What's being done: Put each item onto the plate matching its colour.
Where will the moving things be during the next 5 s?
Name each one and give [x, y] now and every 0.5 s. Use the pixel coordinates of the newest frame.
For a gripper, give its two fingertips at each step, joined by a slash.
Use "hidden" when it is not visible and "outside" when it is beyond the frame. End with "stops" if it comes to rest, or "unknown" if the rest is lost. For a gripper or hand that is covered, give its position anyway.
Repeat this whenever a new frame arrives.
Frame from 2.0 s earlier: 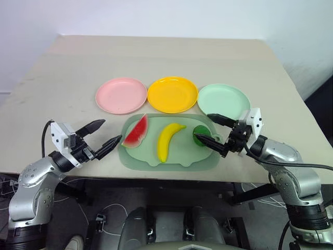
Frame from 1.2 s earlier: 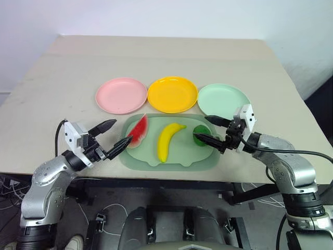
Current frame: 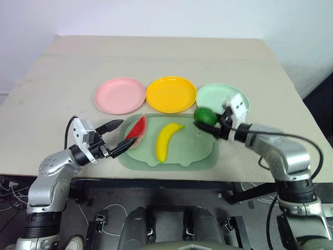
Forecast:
green lime: [206, 117] [227, 87] [228, 99] hidden [228, 101] stops
yellow banana: [166, 140] [166, 140] [166, 140] [166, 140] [166, 140] [164, 138] [161, 137] [160, 137] [158, 138] [157, 138] [160, 135]
right gripper: [206, 112]/[194, 122] [228, 83]/[216, 92] [229, 86]/[214, 95] [197, 102]/[183, 116] [176, 127]/[168, 144] [174, 124]/[163, 140] [172, 122]/[159, 137] [168, 119]/[159, 136] [165, 121]/[161, 139] [163, 124]/[163, 143] [166, 124]/[166, 140]

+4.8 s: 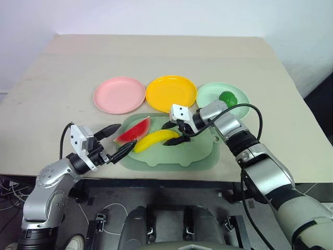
yellow banana: [157, 139] [165, 131] [169, 88] [168, 92] [166, 96] stops
red watermelon slice: [134, 132] [134, 132] [133, 132] [133, 132] [133, 132] [134, 133] [137, 132] [138, 131] [140, 129] [140, 127] [128, 105]
left gripper: [121, 124]/[137, 140] [122, 122]/[137, 139] [117, 122]/[133, 139] [117, 121]/[134, 137] [118, 120]/[135, 136] [111, 120]/[130, 133] [120, 118]/[137, 129] [130, 121]/[145, 132] [134, 125]/[148, 136] [134, 126]/[146, 136] [121, 109]/[133, 114]
right gripper: [162, 128]/[163, 144] [171, 120]/[170, 134] [184, 83]/[174, 93] [180, 81]/[168, 94] [176, 79]/[162, 94] [179, 116]/[168, 133] [184, 126]/[172, 142] [187, 124]/[173, 140] [186, 119]/[172, 137] [185, 119]/[171, 138] [187, 124]/[174, 142]

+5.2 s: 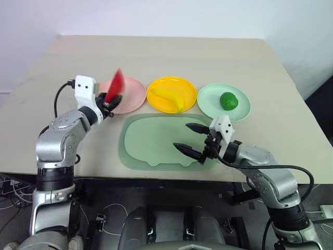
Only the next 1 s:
left gripper: [108, 94]/[121, 96] [107, 91]/[118, 91] [104, 90]/[126, 89]

